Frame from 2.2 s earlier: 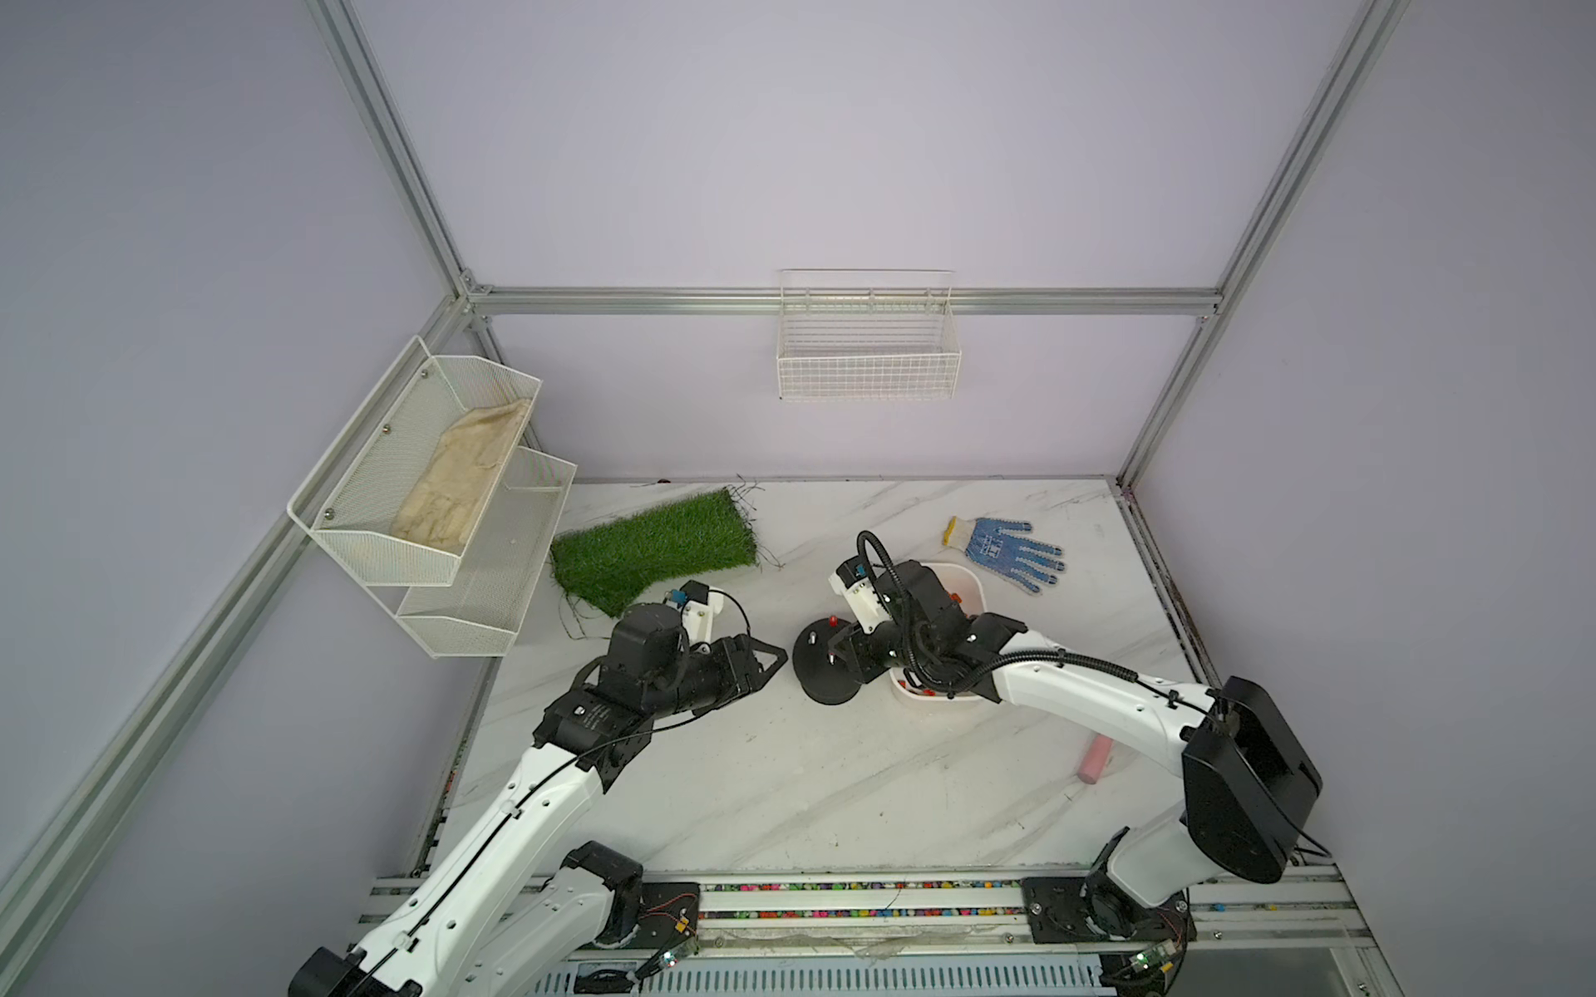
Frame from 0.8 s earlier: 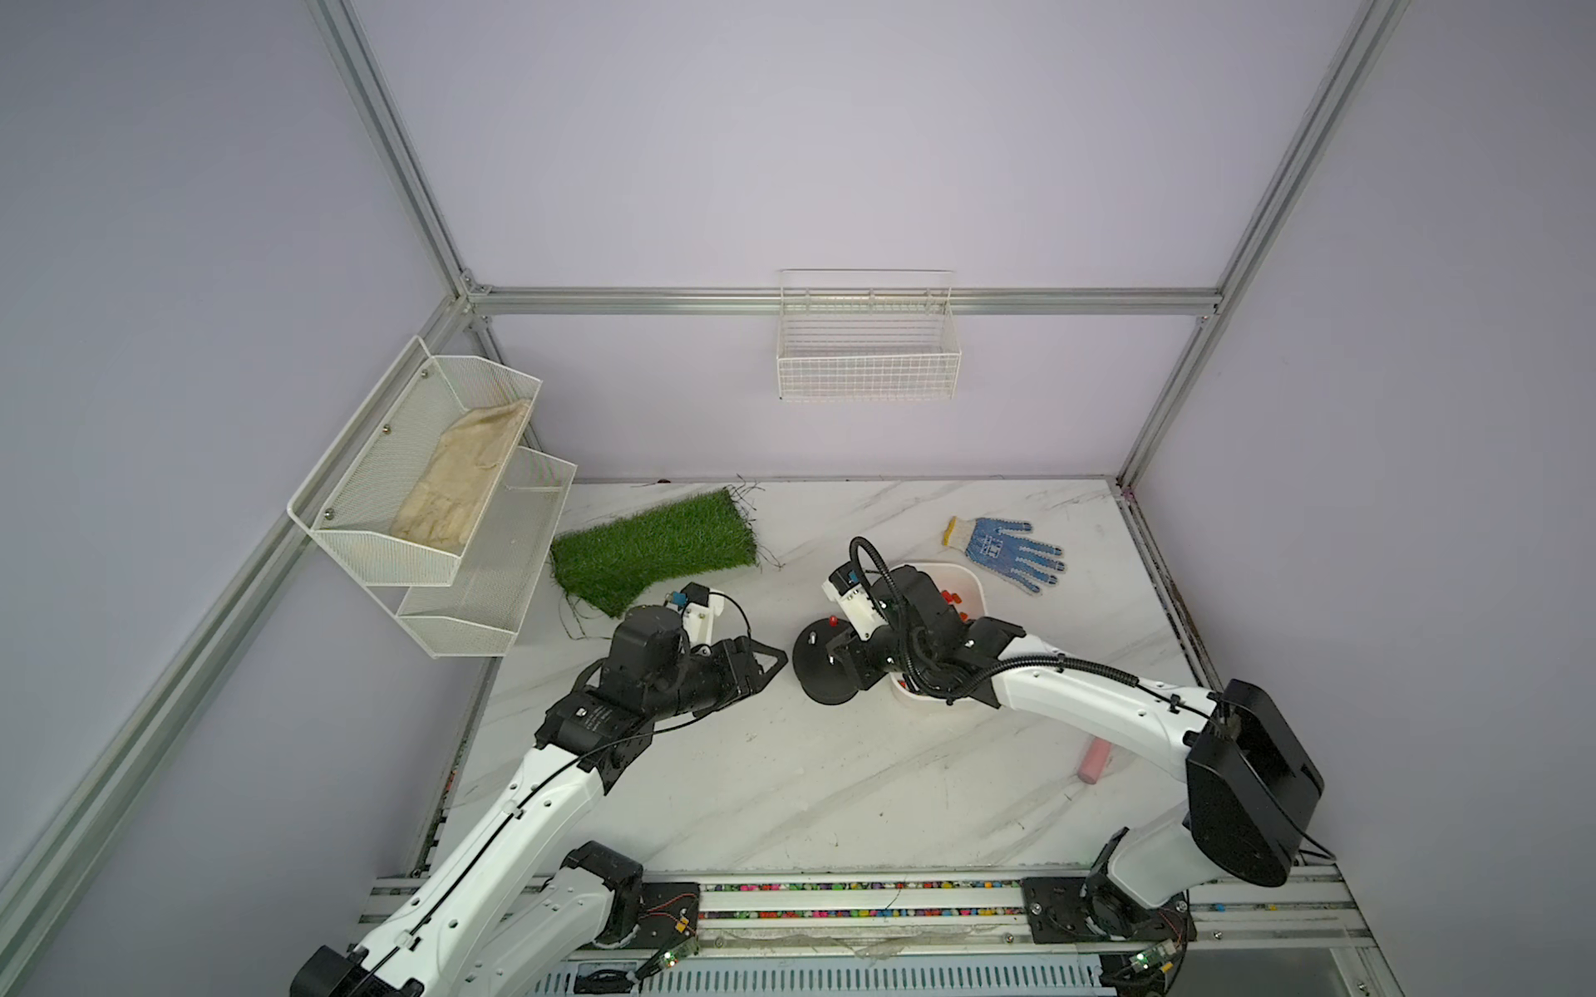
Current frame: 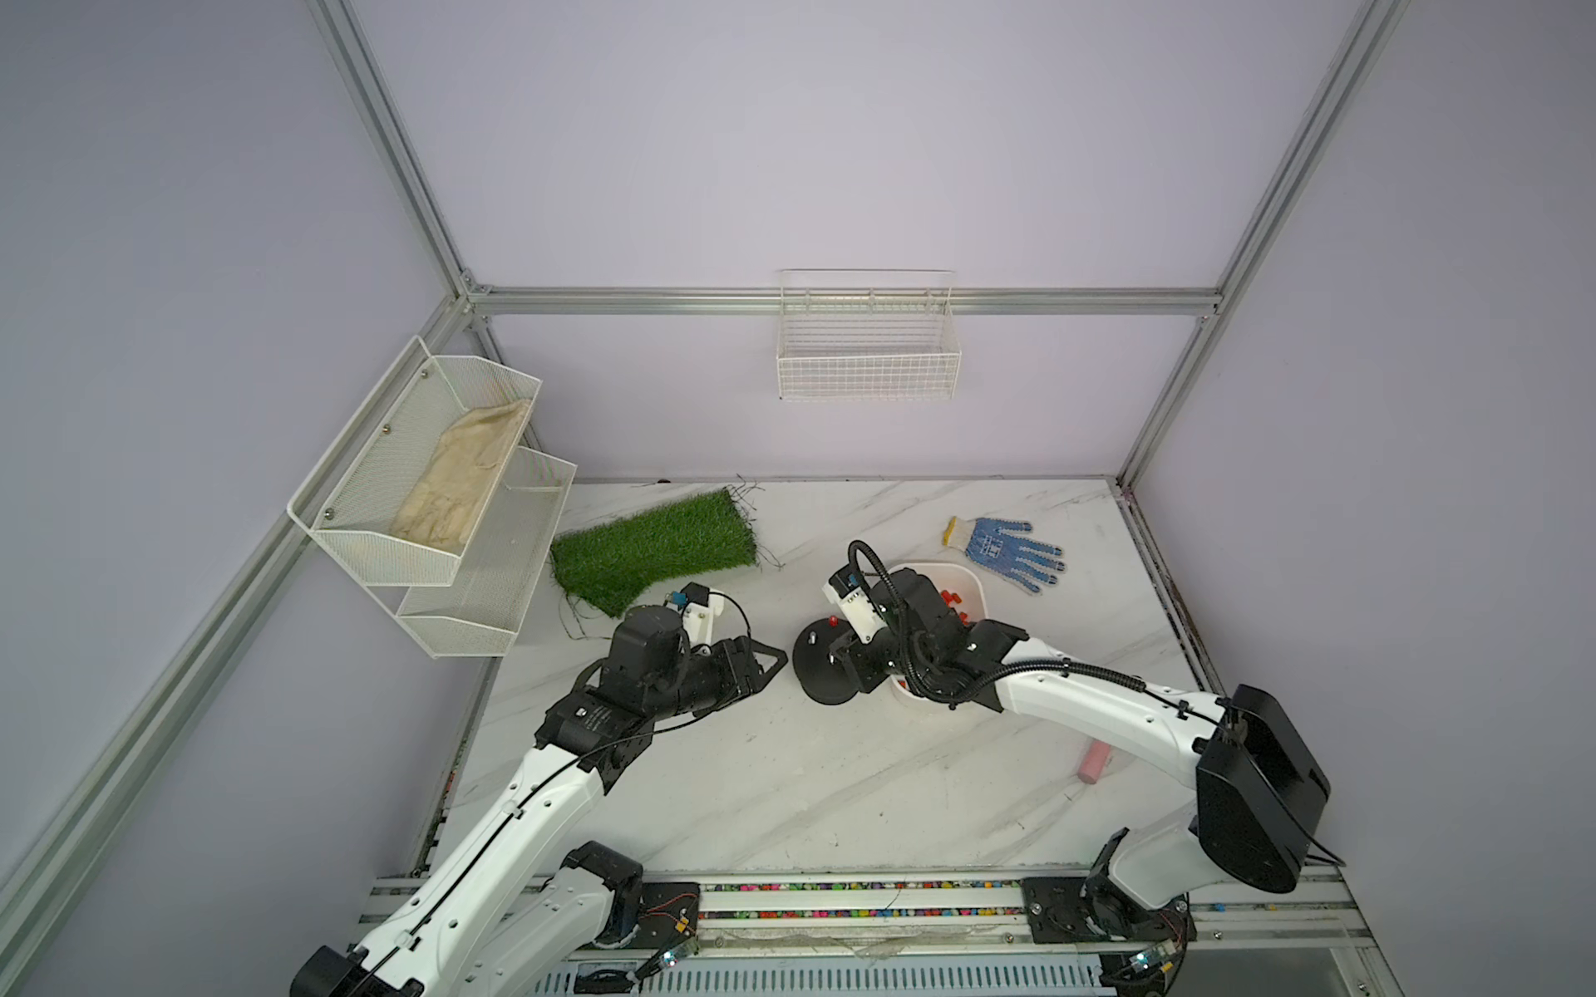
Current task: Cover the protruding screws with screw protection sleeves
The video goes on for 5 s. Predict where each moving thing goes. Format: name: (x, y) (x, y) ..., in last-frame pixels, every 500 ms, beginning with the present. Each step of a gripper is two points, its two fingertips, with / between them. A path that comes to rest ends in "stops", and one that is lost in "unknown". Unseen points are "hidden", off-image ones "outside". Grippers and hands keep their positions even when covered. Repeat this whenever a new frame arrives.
red screw sleeve: (830, 651) (830, 651) (830, 651) (830, 651) (830, 651) (830, 651) (830, 651) (831, 643) (832, 636) (833, 628) (845, 595)
robot's left gripper: (763, 669)/(785, 657) (763, 669)/(785, 658) (763, 669)/(785, 658) (763, 669)/(785, 658) (763, 669)/(785, 657) (764, 668)/(786, 657) (764, 669)/(785, 658) (763, 669)/(785, 658) (763, 669)/(785, 658) (777, 655)/(791, 646) (802, 613)/(806, 609)
robot's right gripper: (831, 651)/(836, 647) (831, 651)/(835, 648) (829, 652)/(834, 649) (828, 652)/(833, 649) (830, 652)/(834, 649) (830, 651)/(834, 648) (830, 651)/(834, 647) (829, 652)/(834, 648) (829, 651)/(834, 647) (836, 627)/(840, 624) (851, 592)/(854, 590)

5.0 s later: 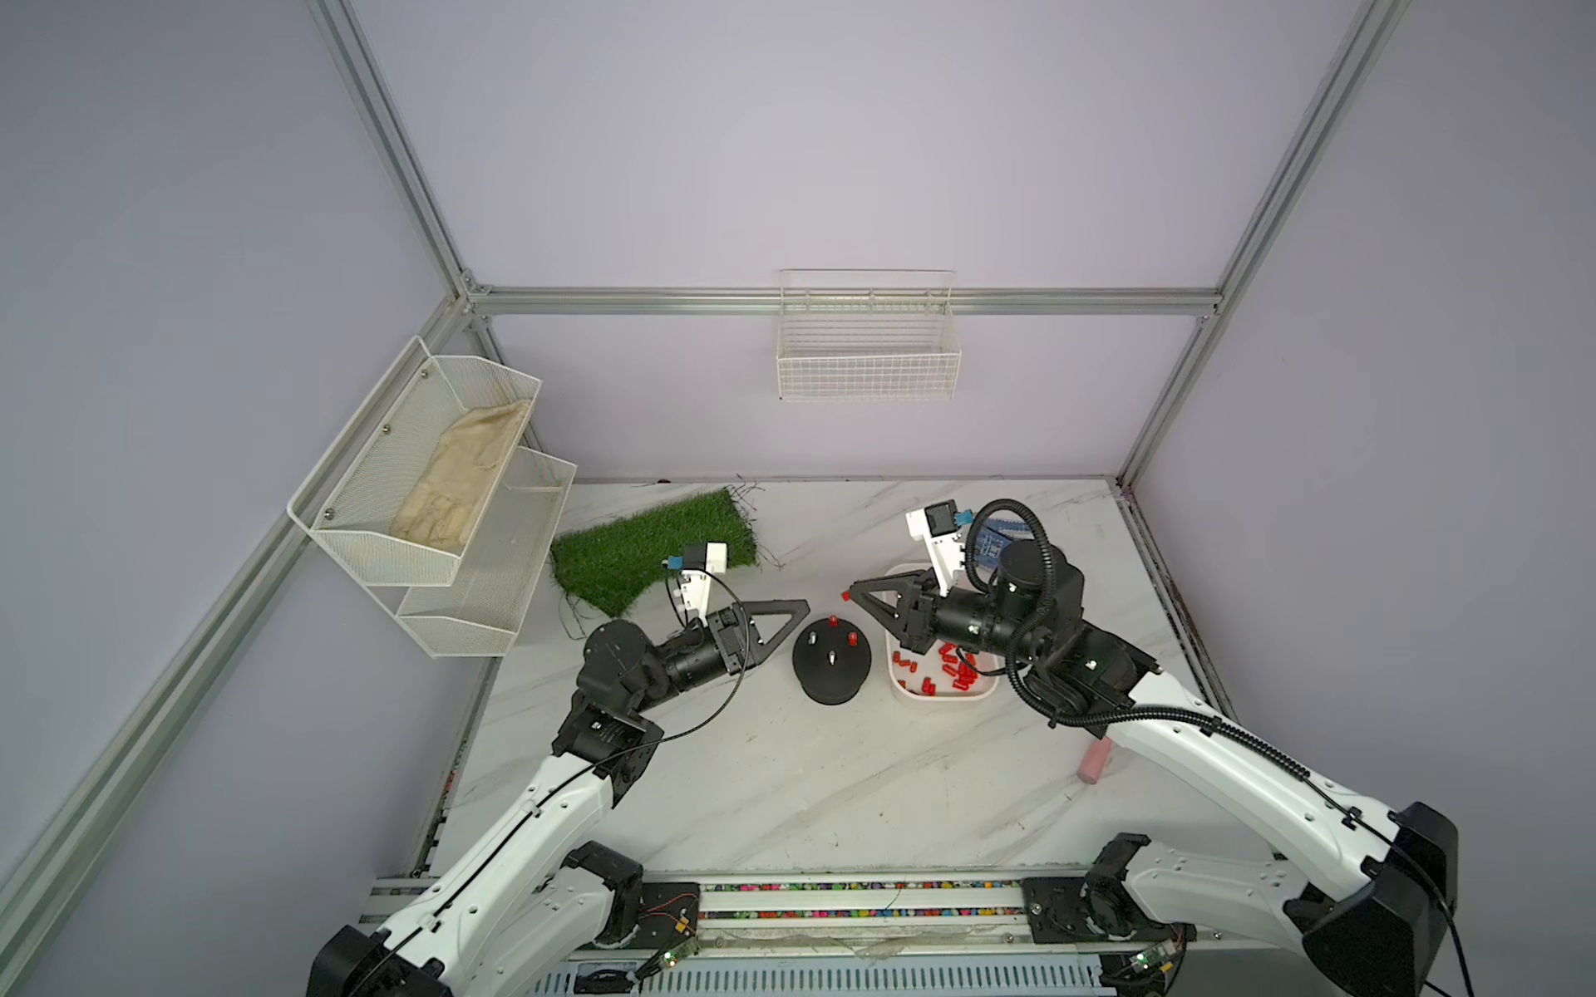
red screw sleeve: (845, 593) (837, 605) (830, 613) (828, 615) (826, 617) (828, 621) stops
robot's right gripper: (850, 592)/(853, 590) (841, 599)/(843, 597) (836, 605)/(837, 604) (833, 610)/(834, 608) (841, 601)/(843, 598) (840, 589)/(842, 587) (836, 611)/(838, 609) (832, 623)/(832, 621) (832, 621)/(832, 620) (837, 618)/(837, 617) (825, 636)/(826, 635)

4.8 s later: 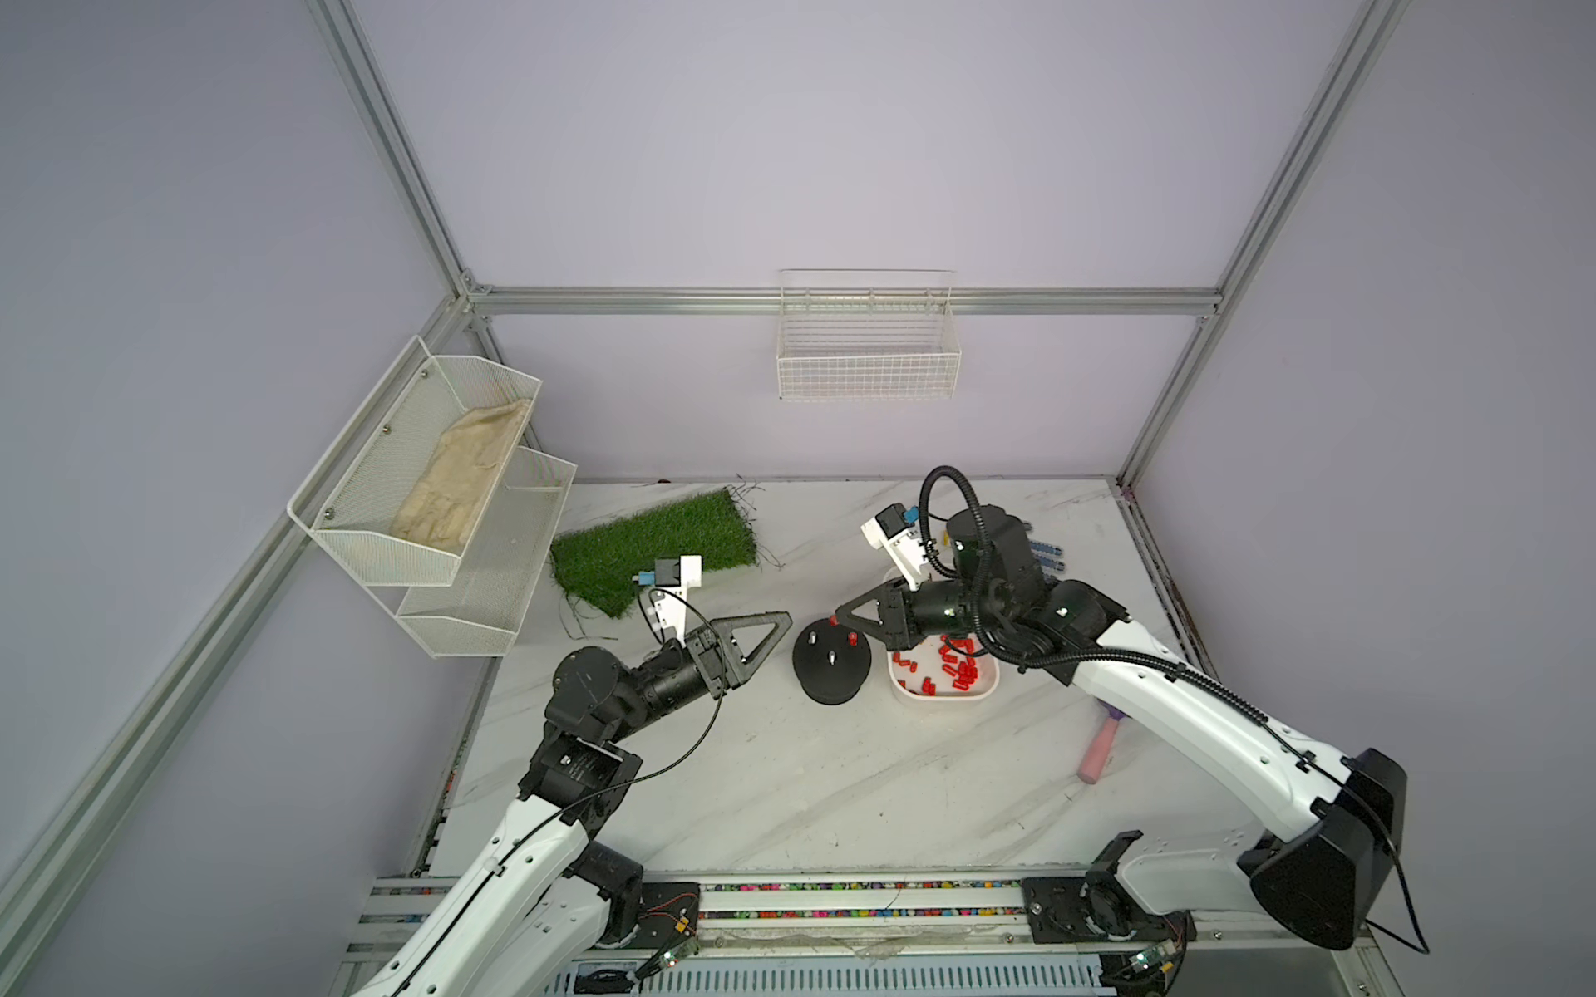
red screw sleeve: (830, 621) (828, 651) stops
robot's right gripper: (836, 617)/(838, 617) (827, 653)/(828, 652) (830, 654)/(831, 653) (830, 654)/(830, 653) (830, 651)/(831, 650) stops

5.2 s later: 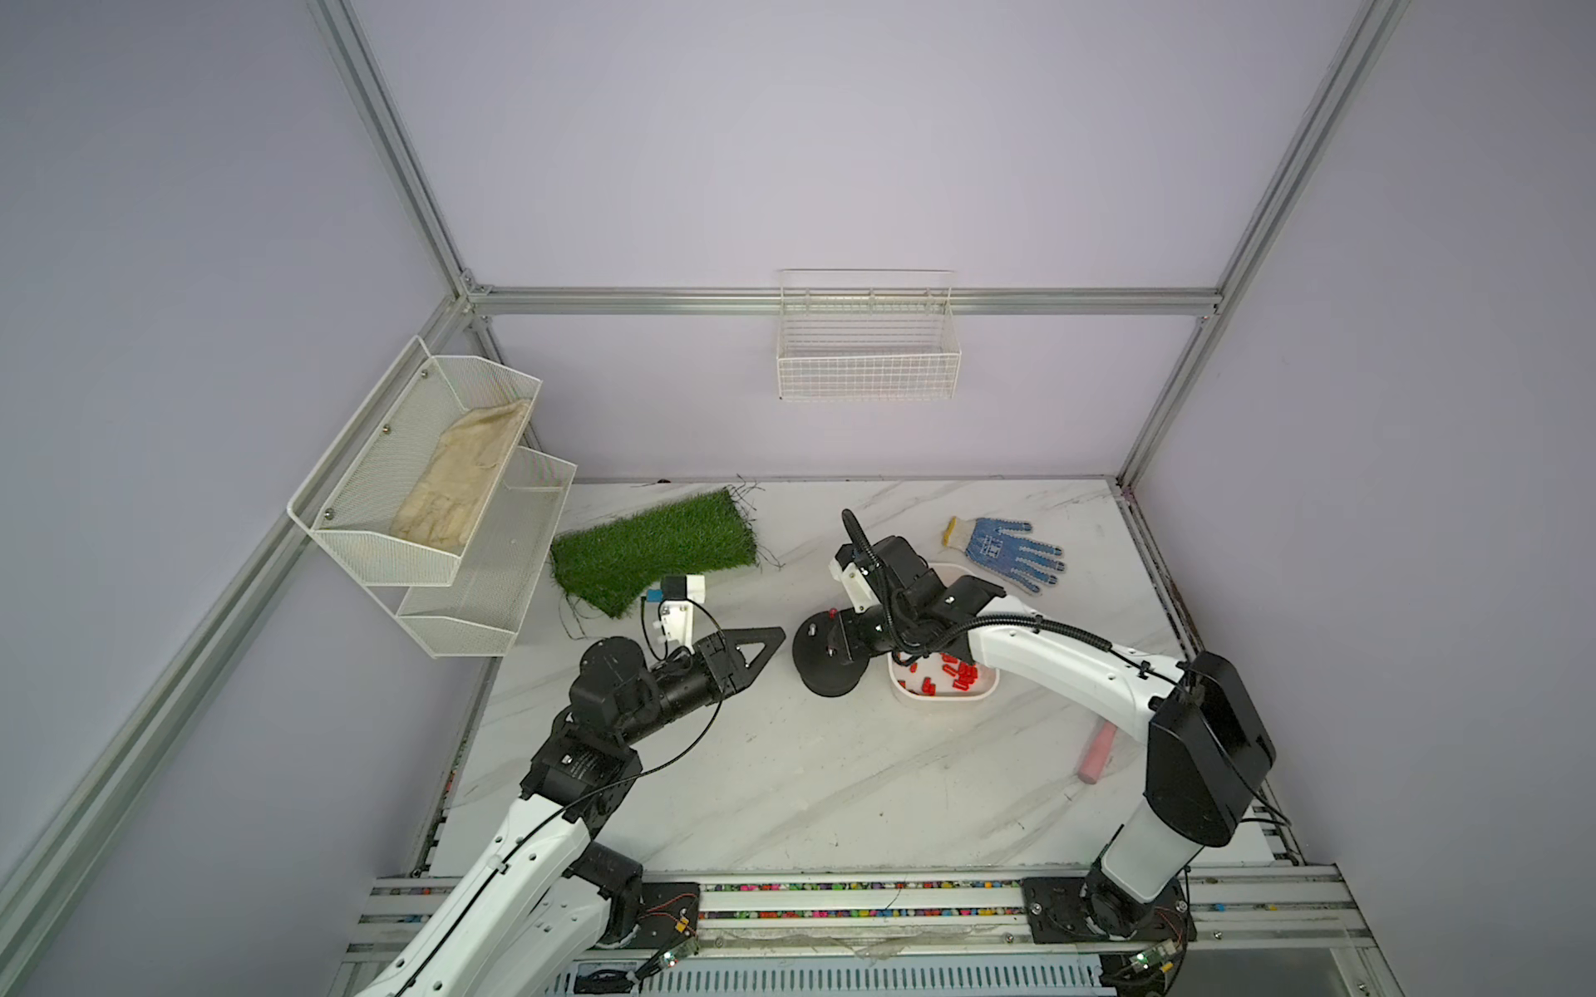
robot's left gripper: (774, 638)/(782, 634) (774, 642)/(782, 637) (773, 641)/(781, 636) (773, 641)/(781, 636) (773, 641)/(781, 636) (773, 641)/(782, 636) (774, 640)/(782, 635) (775, 639)/(783, 634) (775, 659)/(787, 651) (812, 653)/(829, 644) (813, 655)/(832, 647)
robot's right gripper: (833, 639)/(834, 639) (831, 640)/(836, 639) (830, 640)/(840, 637) (831, 633)/(841, 631) (832, 635)/(835, 634) (830, 640)/(832, 640) (833, 640)/(835, 640) (830, 637)/(837, 635) (877, 584)/(887, 583) (936, 603)/(946, 605) (926, 616)/(936, 618)

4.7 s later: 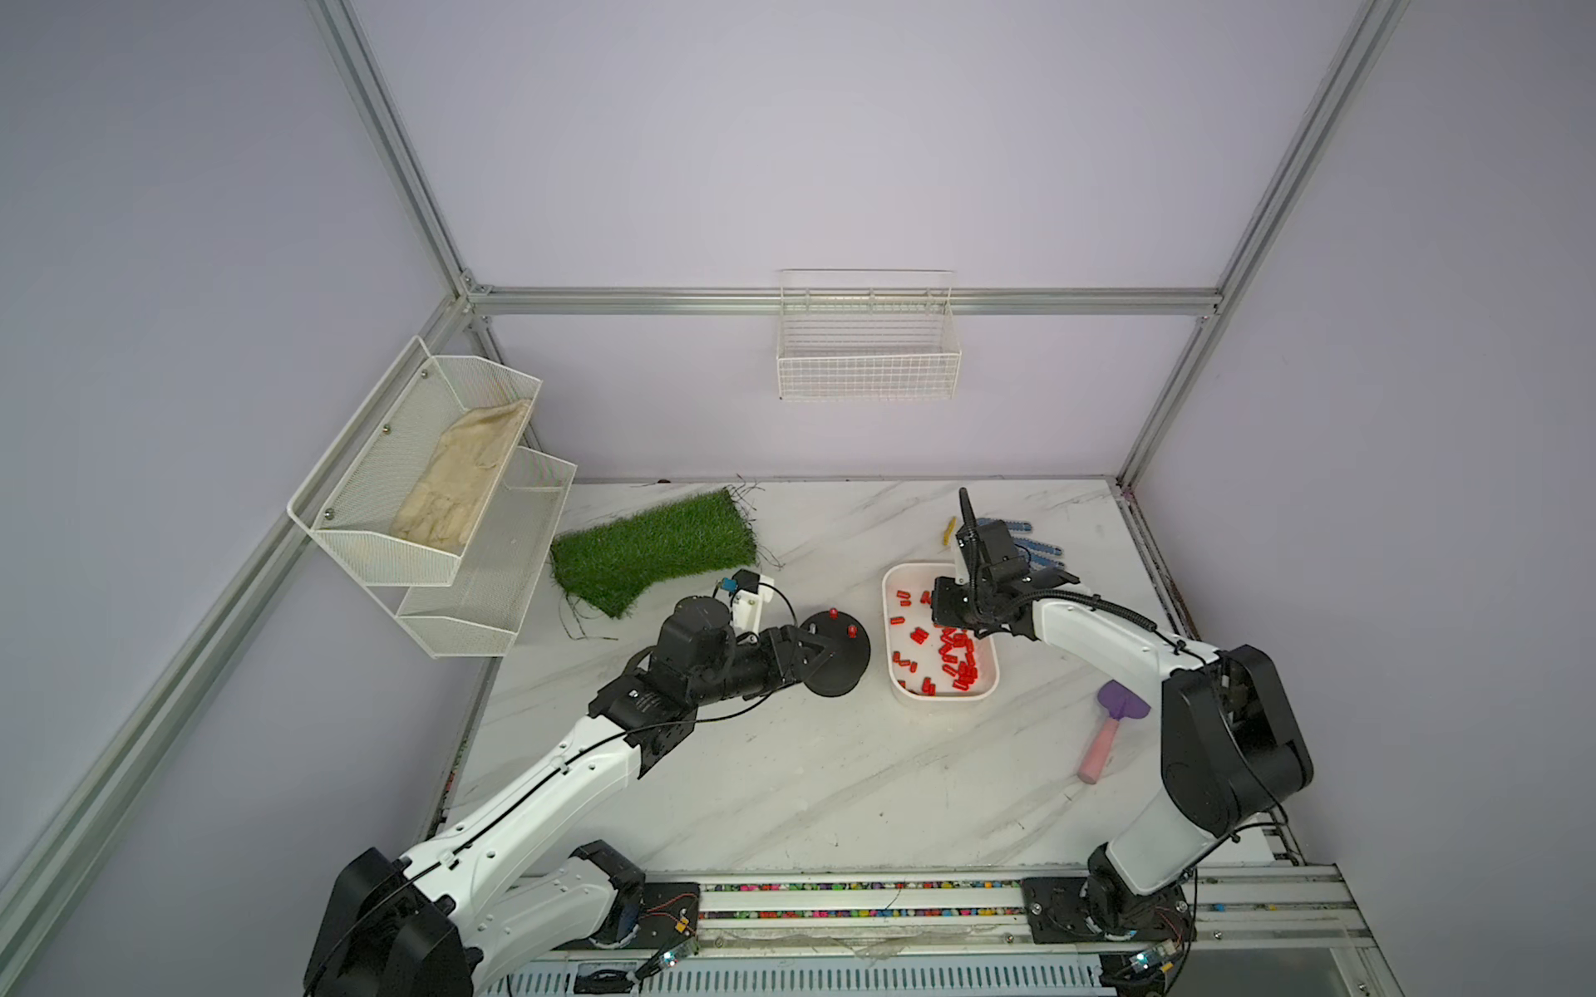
robot's left gripper: (815, 654)/(833, 646) (812, 656)/(832, 648) (812, 657)/(832, 648) (812, 656)/(832, 648) (810, 653)/(829, 645) (806, 655)/(826, 646) (806, 584)/(820, 577) (815, 595)/(828, 589) (825, 628)/(840, 621) stops
robot's right gripper: (933, 606)/(942, 608) (928, 617)/(941, 619) (936, 623)/(956, 626) (935, 621)/(951, 623) (940, 621)/(946, 622) (929, 603)/(934, 603) (876, 608)/(880, 603) (869, 601)/(874, 596) (922, 629)/(928, 629) stops

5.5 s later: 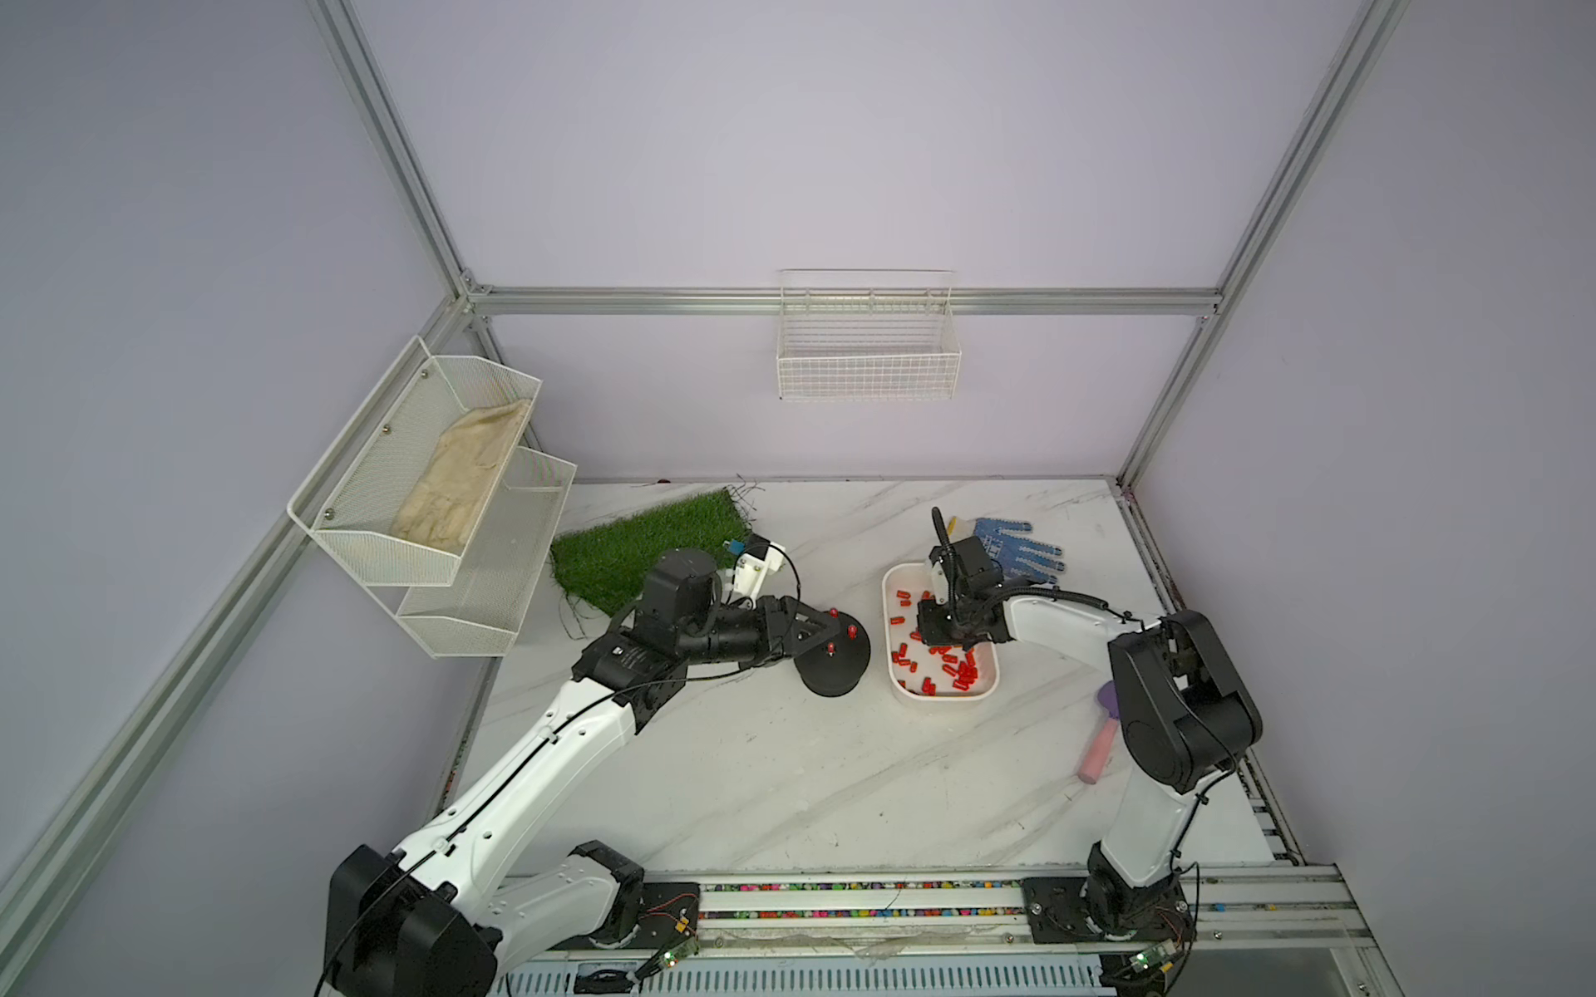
red screw sleeve: (915, 636) (914, 636) (913, 636) hidden hidden (920, 593) (878, 591) (852, 616) hidden hidden hidden
robot's right gripper: (921, 629)/(932, 628) (919, 632)/(931, 631) (916, 632)/(925, 631) (915, 632)/(925, 631) (919, 633)/(924, 633) (923, 613)/(926, 613) (868, 609)/(871, 605) (852, 626)/(855, 621) (841, 636)/(844, 632) stops

